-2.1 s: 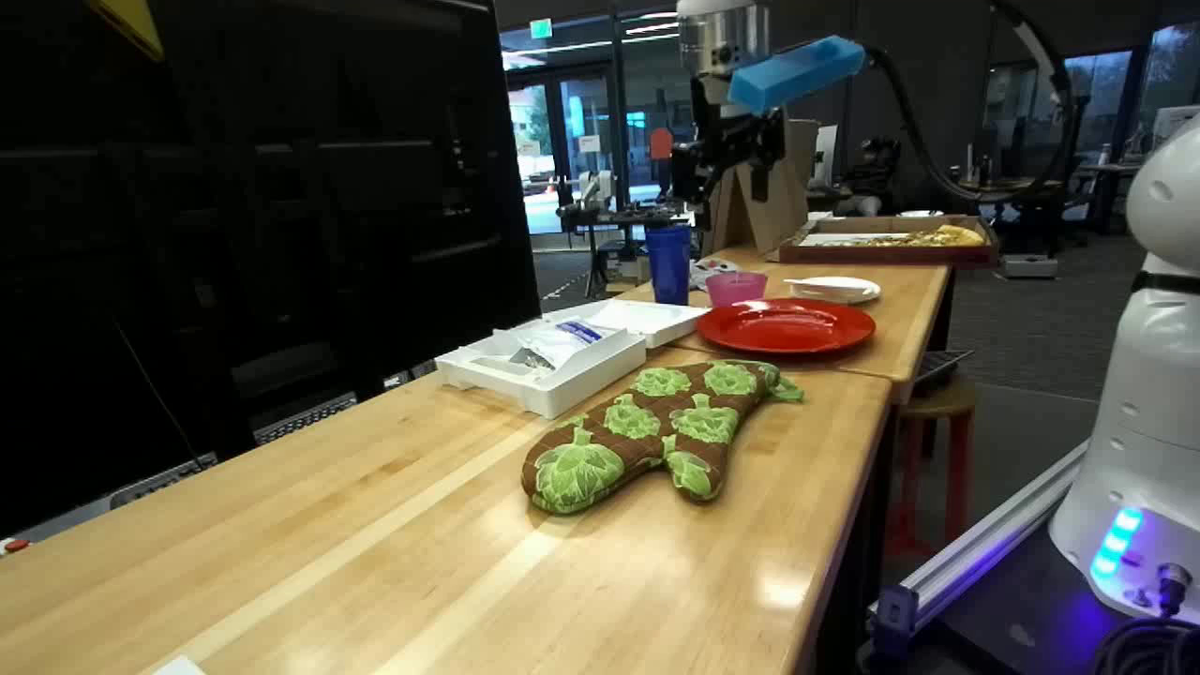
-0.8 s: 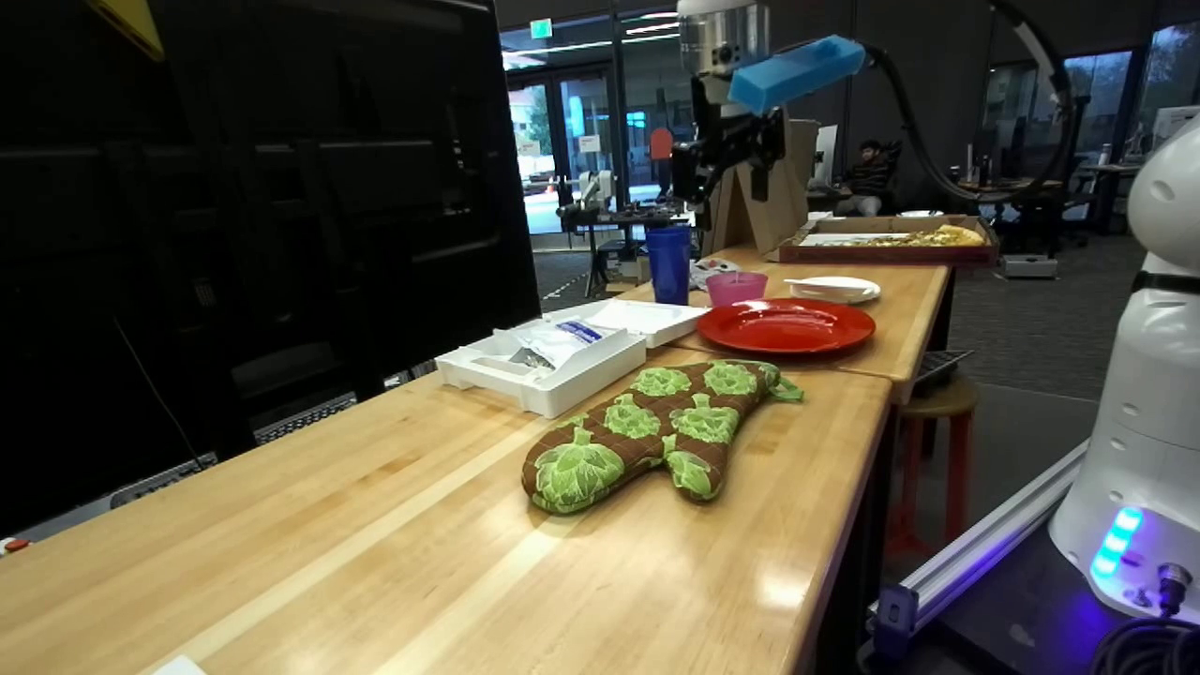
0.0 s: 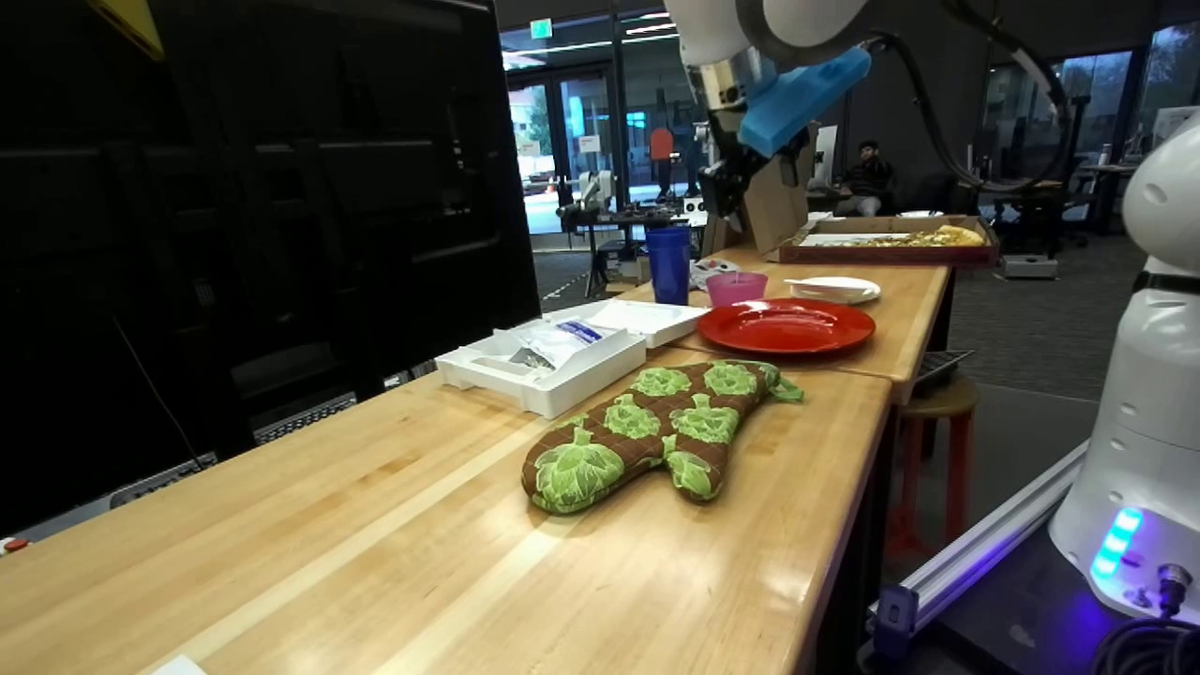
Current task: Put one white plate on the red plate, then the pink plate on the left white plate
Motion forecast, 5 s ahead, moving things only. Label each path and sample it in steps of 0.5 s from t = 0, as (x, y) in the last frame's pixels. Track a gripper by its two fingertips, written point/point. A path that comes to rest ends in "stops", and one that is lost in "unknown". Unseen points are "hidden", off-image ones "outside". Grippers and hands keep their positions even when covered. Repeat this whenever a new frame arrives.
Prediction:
gripper: (788, 189)/(741, 230) (805, 206)/(760, 250) (810, 208)/(764, 252) (818, 204)/(776, 250) (825, 224)/(784, 268) (822, 230)/(786, 273) (822, 257)/(787, 297) (830, 261)/(796, 300) (836, 253)/(804, 293) (828, 261)/(809, 285) (816, 274)/(814, 276)

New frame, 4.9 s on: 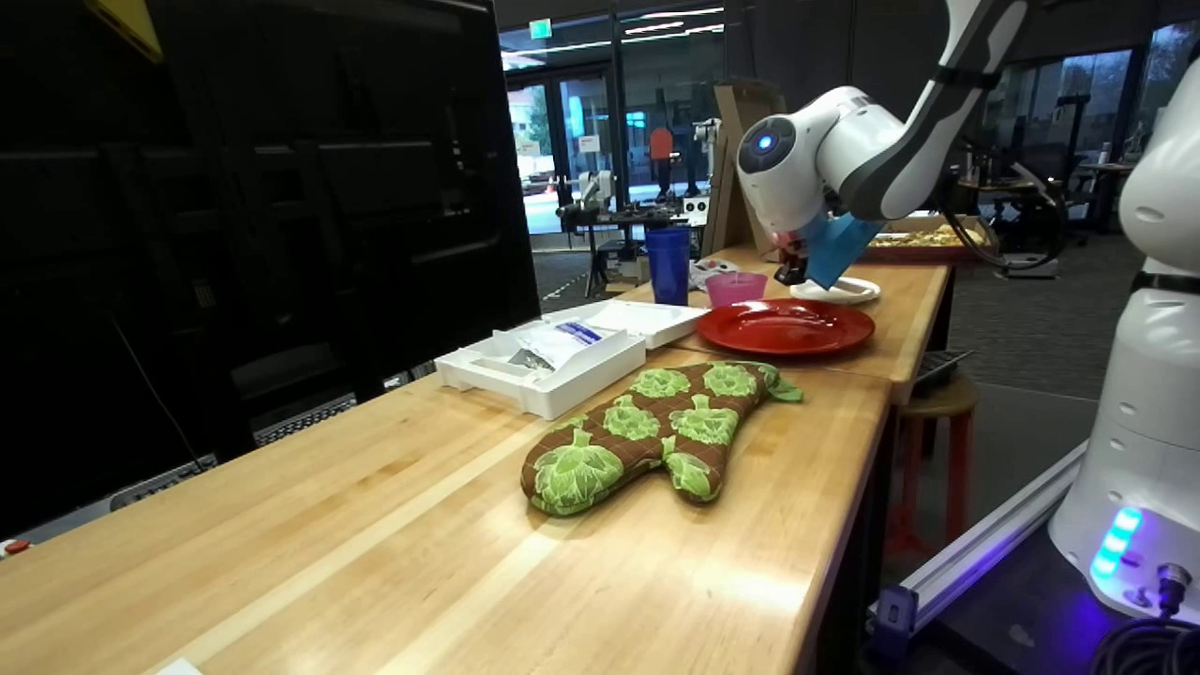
white paper plate: (834, 279) (839, 268) (836, 251) (814, 237) (802, 243) (800, 255) (798, 268) (797, 280) (795, 295) (792, 309) (788, 317)
gripper: (818, 272)/(812, 279) (817, 269)/(815, 270) (817, 251)/(816, 253) (790, 237)/(789, 239) (774, 244)/(773, 246) (792, 260)/(792, 261) (792, 271)/(792, 273) (777, 283)/(777, 285) (770, 295)/(769, 297) (771, 312)/(770, 314) (766, 312)/(761, 326)

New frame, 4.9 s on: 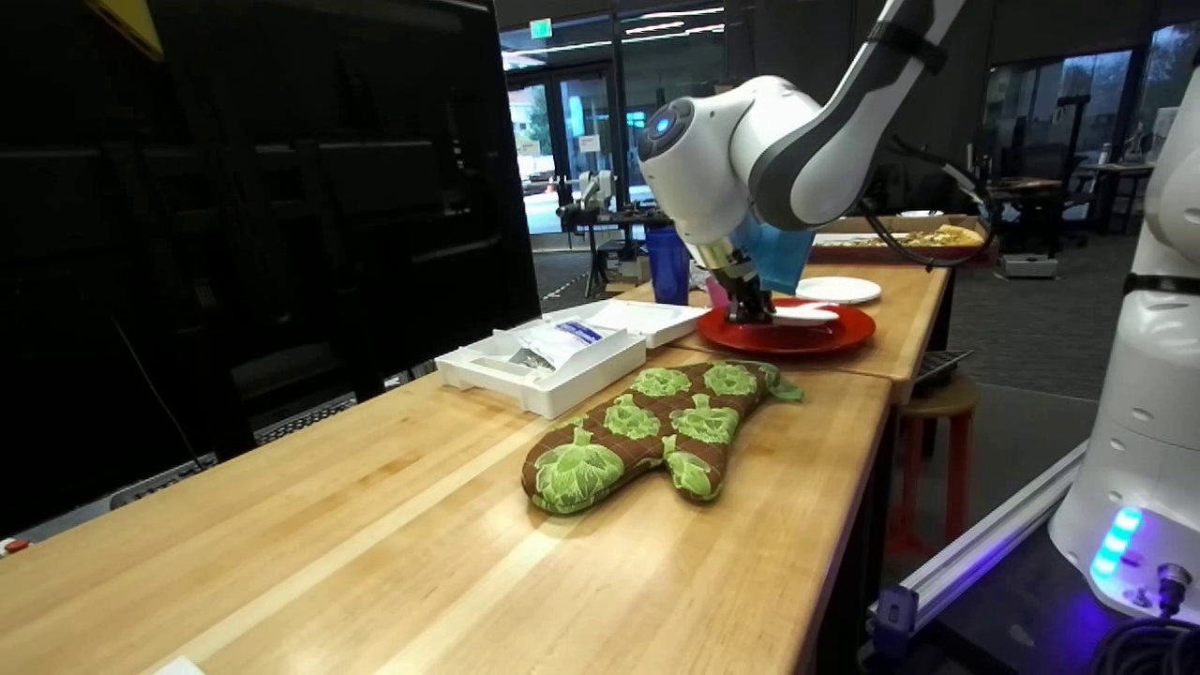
gripper: (768, 315)/(765, 322) (761, 304)/(748, 337) (753, 285)/(733, 332) (761, 243)/(733, 287) (792, 231)/(757, 269) (811, 224)/(774, 259) (810, 225)/(773, 261) (806, 246)/(769, 278) (813, 253)/(775, 282) (817, 261)/(778, 288) (824, 266)/(785, 292)

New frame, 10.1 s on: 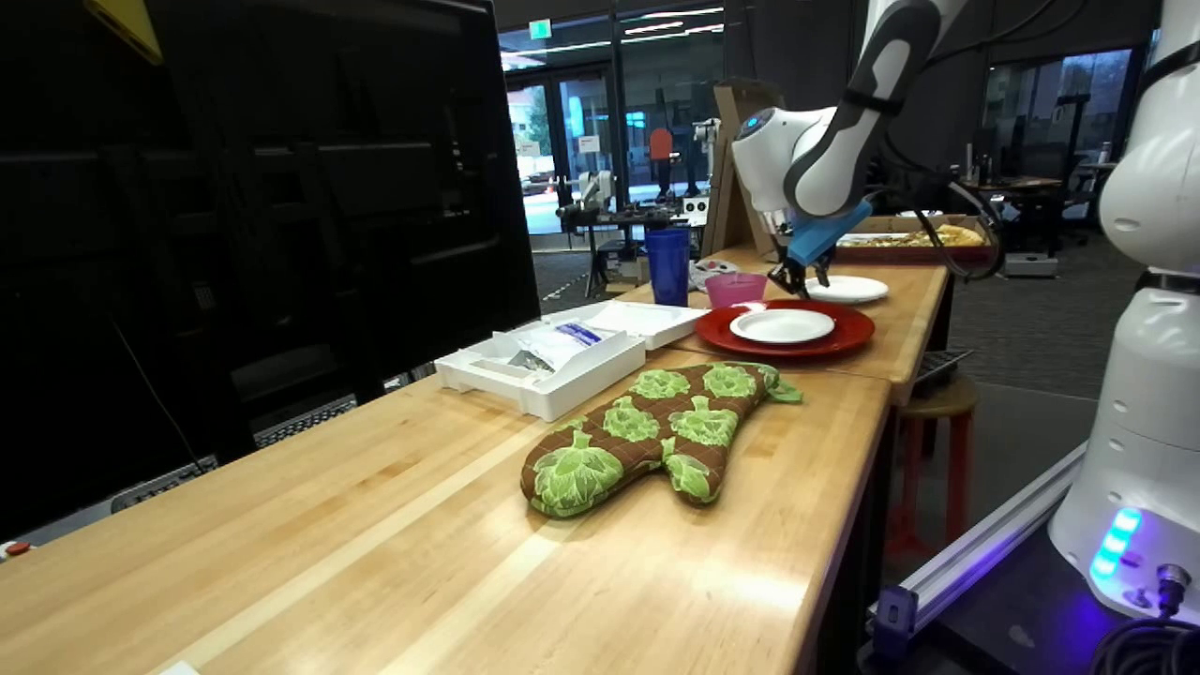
gripper: (824, 286)/(807, 300) (813, 287)/(813, 287) (808, 279)/(808, 279) (810, 266)/(805, 270) (831, 259)/(804, 275) (832, 257)/(792, 275) (814, 259)/(777, 276) (799, 253)/(761, 268) (789, 252)/(750, 262) (786, 252)/(747, 262) (779, 264)/(741, 271)

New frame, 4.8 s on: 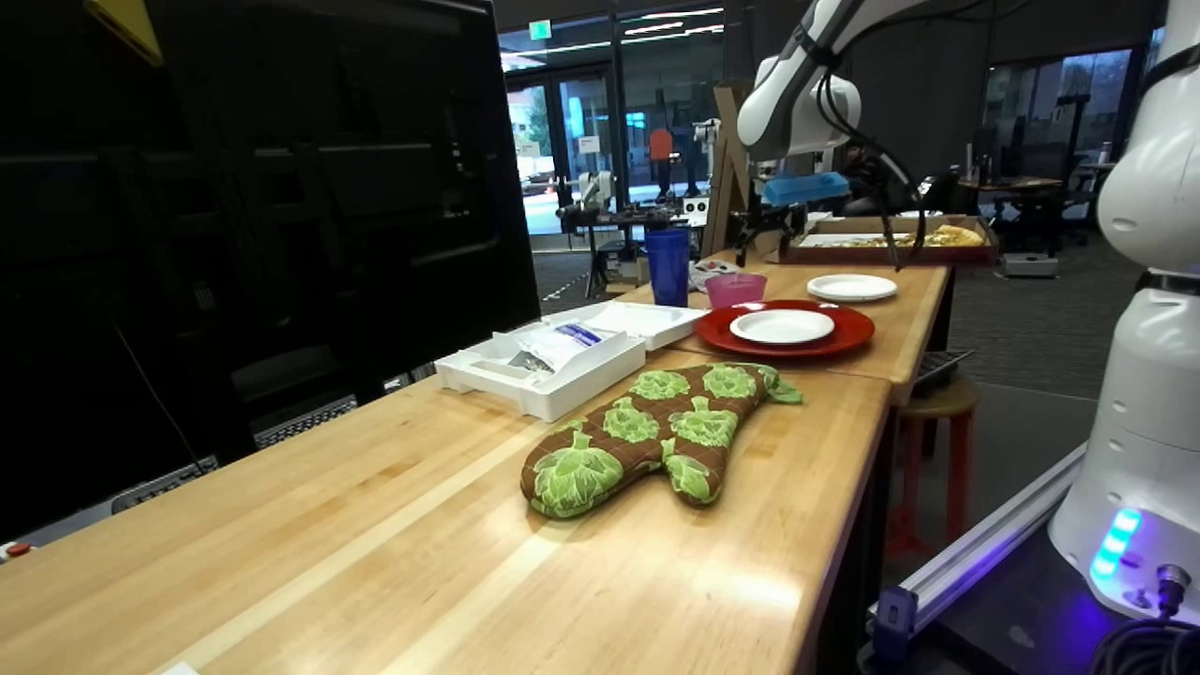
pink bowl: (735, 291) (735, 291) (735, 291) (735, 291) (734, 291) (731, 290) (731, 289) (736, 288) (741, 285) (746, 275) (749, 264)
gripper: (781, 259)/(742, 267) (779, 269)/(740, 275) (779, 274)/(740, 279) (778, 277)/(740, 282) (767, 284)/(748, 286) (758, 283)/(756, 283) (758, 282)/(756, 282) (763, 279)/(762, 279) (768, 275)/(766, 275) (772, 264)/(770, 264) (775, 252)/(774, 252)

